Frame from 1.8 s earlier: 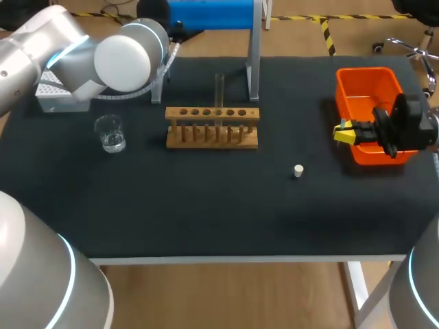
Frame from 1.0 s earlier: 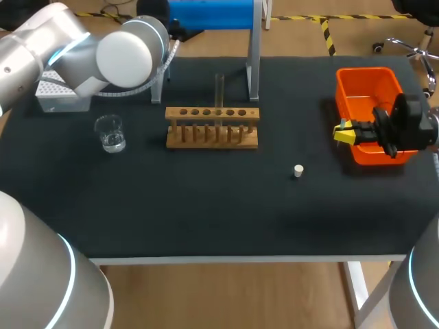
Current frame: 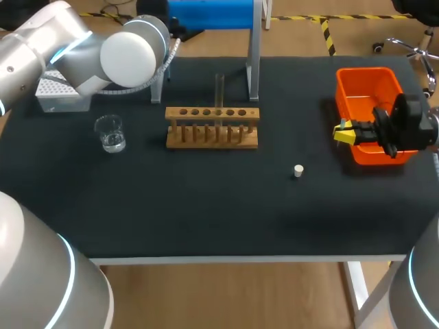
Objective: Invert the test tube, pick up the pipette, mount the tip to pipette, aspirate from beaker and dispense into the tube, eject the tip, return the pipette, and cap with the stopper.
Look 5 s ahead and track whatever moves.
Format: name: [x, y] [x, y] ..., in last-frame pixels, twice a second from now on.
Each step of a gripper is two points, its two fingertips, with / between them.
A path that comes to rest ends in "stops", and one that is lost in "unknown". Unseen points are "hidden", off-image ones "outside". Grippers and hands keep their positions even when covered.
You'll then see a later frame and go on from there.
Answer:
white and blue pipette: [165, 40] [165, 39] [164, 36] [163, 24] [164, 17] [159, 10] [157, 9] [171, 15] [181, 20] [174, 20] [174, 19]
robot's left gripper: [155, 19]/[172, 20] [158, 20]/[167, 20] [157, 16]/[166, 16] [155, 1]/[164, 2] outside outside outside outside outside/[192, 7] [183, 1]/[186, 7] [183, 0]/[186, 7]

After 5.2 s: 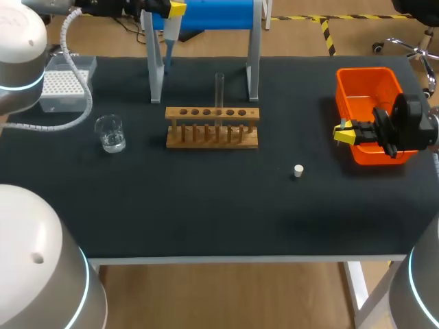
white and blue pipette: [174, 19] [184, 26] [200, 38] [200, 51] [200, 58] stops
translucent blue pipette tip: [341, 132] [341, 132] [341, 132] [341, 132] [341, 132] [339, 131] [334, 131] [297, 129] [273, 132] [259, 132] [246, 132]
robot's left gripper: outside/[185, 6] [193, 8]/[194, 15] [210, 19]/[209, 27] [209, 38]/[209, 47] stops
robot's right gripper: [332, 134]/[332, 133] [332, 134]/[332, 133] [332, 134]/[332, 133] [332, 134]/[332, 133] [332, 134]/[332, 133] [332, 134]/[332, 133] [331, 135]/[330, 134] [288, 130]/[287, 128] [260, 135]/[259, 133] [259, 135]/[258, 133] [234, 133]/[234, 131]

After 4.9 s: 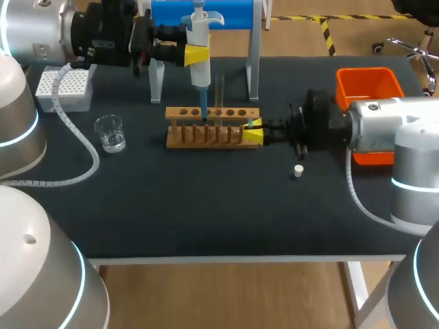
translucent blue pipette tip: [250, 132] [230, 132] [222, 132] [222, 132] [222, 132] [219, 133] [214, 134] [210, 136] stops
robot's right gripper: [240, 133]/[240, 131] [215, 135]/[215, 133] [212, 135]/[212, 133] [212, 135]/[212, 133] [212, 135]/[212, 133] [209, 137]/[209, 135] [201, 140]/[201, 138] stops

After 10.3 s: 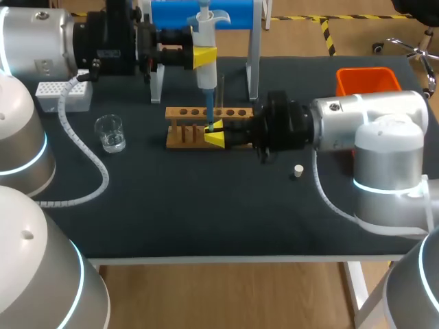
white and blue pipette: [206, 58] [206, 56] [206, 55] [206, 56] [206, 57] [206, 59] [206, 59] [206, 59] [206, 59] [178, 51] [112, 36]
translucent blue pipette tip: [211, 132] [212, 131] [210, 130] [209, 131] [210, 133] [210, 134] [210, 134] [210, 134] [210, 134] [180, 119] [120, 101]
robot's left gripper: [215, 40]/[216, 50] [215, 40]/[216, 49] [214, 37]/[216, 46] [214, 40]/[216, 50] [215, 41]/[216, 51] [215, 41]/[216, 51] [215, 41]/[216, 51] [215, 41]/[216, 51] [215, 41]/[216, 51] [185, 34]/[187, 44] [118, 19]/[120, 29]
robot's right gripper: [202, 136]/[202, 134] [202, 134]/[202, 132] [200, 130]/[200, 128] [201, 135]/[200, 126] [209, 164]/[207, 133] [222, 167]/[220, 136] stops

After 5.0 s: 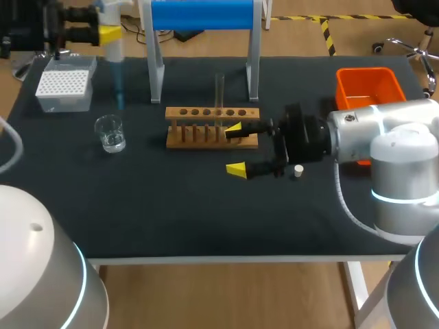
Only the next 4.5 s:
white and blue pipette: [112, 36] [89, 55] [88, 57] stops
translucent blue pipette tip: [120, 101] [104, 112] stops
robot's left gripper: [118, 19]/[120, 29] [94, 37]/[96, 46] [96, 40]/[97, 48] [91, 42]/[93, 50] stops
robot's right gripper: [224, 167]/[222, 137] [224, 167]/[222, 137] [224, 167]/[222, 137] [224, 167]/[222, 137] [224, 167]/[222, 137] [224, 167]/[222, 137] [201, 162]/[205, 130] [177, 160]/[188, 131] [159, 163]/[172, 135] [145, 165]/[159, 138]

